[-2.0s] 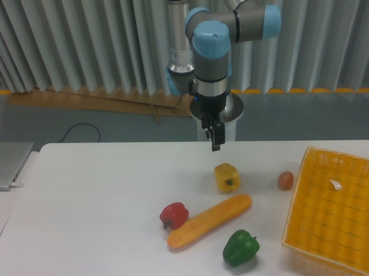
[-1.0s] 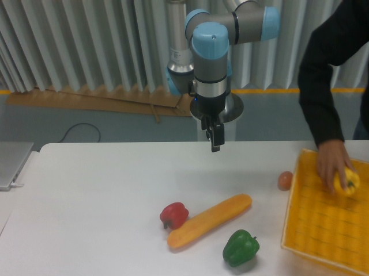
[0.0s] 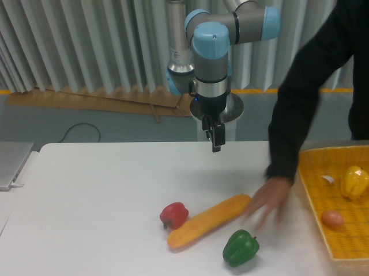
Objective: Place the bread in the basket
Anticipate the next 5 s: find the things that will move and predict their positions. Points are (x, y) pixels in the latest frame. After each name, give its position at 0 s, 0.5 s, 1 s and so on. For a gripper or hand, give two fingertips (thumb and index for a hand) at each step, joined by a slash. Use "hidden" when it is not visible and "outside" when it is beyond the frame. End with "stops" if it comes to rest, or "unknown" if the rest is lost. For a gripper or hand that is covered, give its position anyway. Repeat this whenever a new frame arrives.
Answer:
long bread loaf: (210, 221) (208, 221) (206, 220) (245, 198) (332, 209) (351, 212) stops
red bell pepper: (174, 215) (174, 214) (173, 213) (223, 193) (324, 199) (336, 195) (322, 187) (312, 182) stops
green bell pepper: (240, 248) (298, 223) (355, 197) (367, 191) hidden hidden hidden (367, 198) stops
brown egg: (332, 219) (328, 222) (324, 226) stops
human hand on the left: (279, 223)/(256, 231) (246, 226)/(215, 224) (214, 228)/(174, 217) (253, 195)/(225, 200) (344, 205)/(326, 206) outside outside outside outside outside outside

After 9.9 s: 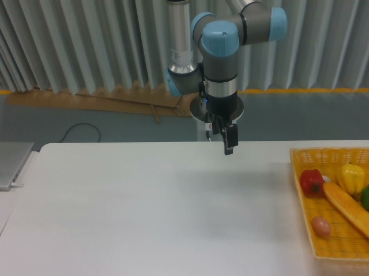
long bread loaf: (349, 210) (349, 210) (349, 210) (349, 210) (349, 210) (349, 210) (349, 210) (349, 210) (349, 210) (351, 210) (225, 149)
red bell pepper: (312, 182) (312, 182) (312, 182) (312, 182) (312, 182) (312, 182) (312, 182) (312, 182) (249, 170) (235, 167) (234, 167)
yellow bell pepper: (351, 179) (351, 179) (351, 179) (351, 179) (351, 179) (351, 179) (287, 163) (257, 191) (254, 194) stops
green bell pepper: (367, 198) (367, 198) (367, 198) (367, 198) (367, 198) (367, 198) (367, 198) (367, 198) (366, 191) (275, 231) (273, 246)
human hand on the left: outside outside outside outside outside (366, 138)/(356, 136) (302, 156)/(278, 157) (316, 185)/(300, 182) (259, 172)/(238, 168) (328, 182)/(316, 188) (249, 131)/(241, 125)
human hand on the right: outside outside outside outside outside outside outside outside outside (272, 223)/(255, 232) (327, 211)/(317, 226)

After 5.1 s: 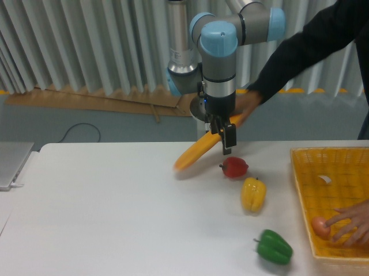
long bread loaf: (209, 141) (201, 194) stops
green bell pepper: (274, 247) (287, 253) stops
brown egg: (321, 226) (303, 191) (229, 229) (225, 227) (229, 225) (234, 223) (232, 225) stops
human hand on the left: (238, 125)/(230, 116) (247, 170)/(226, 168) (292, 121)/(284, 127) (335, 148)/(310, 144) (359, 124)/(344, 123) outside outside outside outside outside outside
human hand on the right: (334, 210)/(325, 225) (304, 183)/(296, 191) (234, 220)/(221, 235) outside outside outside outside outside outside outside outside
gripper: (226, 154)/(215, 134) (226, 154)/(215, 134) (226, 154)/(215, 134) (226, 154)/(215, 134) (228, 156)/(213, 138) (217, 169)/(201, 151) (211, 187)/(196, 167) (216, 189)/(200, 170) (215, 199)/(200, 180) (213, 204)/(199, 185) (208, 209)/(195, 190)

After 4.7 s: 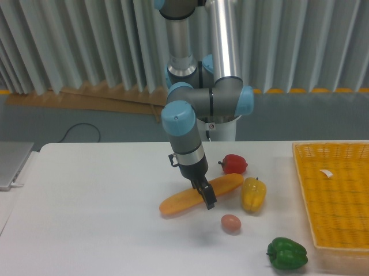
long bread loaf: (201, 194) (201, 194) (201, 194) (201, 194) (201, 194) (202, 193) (202, 193) (205, 196) (207, 197) stops
gripper: (212, 208)/(198, 189) (203, 207)/(191, 188) (195, 201)/(184, 183) (192, 206)/(181, 188) (195, 210)/(183, 192) (196, 212)/(185, 194) (198, 214)/(186, 195) (197, 212)/(189, 199) (197, 211)/(190, 200) stops

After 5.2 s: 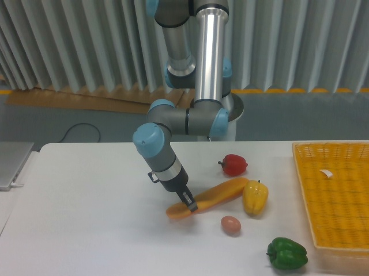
long bread loaf: (208, 198) (208, 197) (208, 193) (207, 179) (225, 166) (255, 161) (286, 161) (307, 169) (327, 176) (343, 184) (339, 192)
gripper: (196, 210)/(191, 204) (195, 209)/(192, 204) (196, 201)/(193, 197) (193, 182)/(190, 178) (204, 166)/(200, 162) (246, 164)/(242, 159) (276, 160)/(272, 154) (309, 159)/(305, 153) (331, 173)/(327, 167) (332, 179)/(329, 173) (335, 182)/(328, 169)

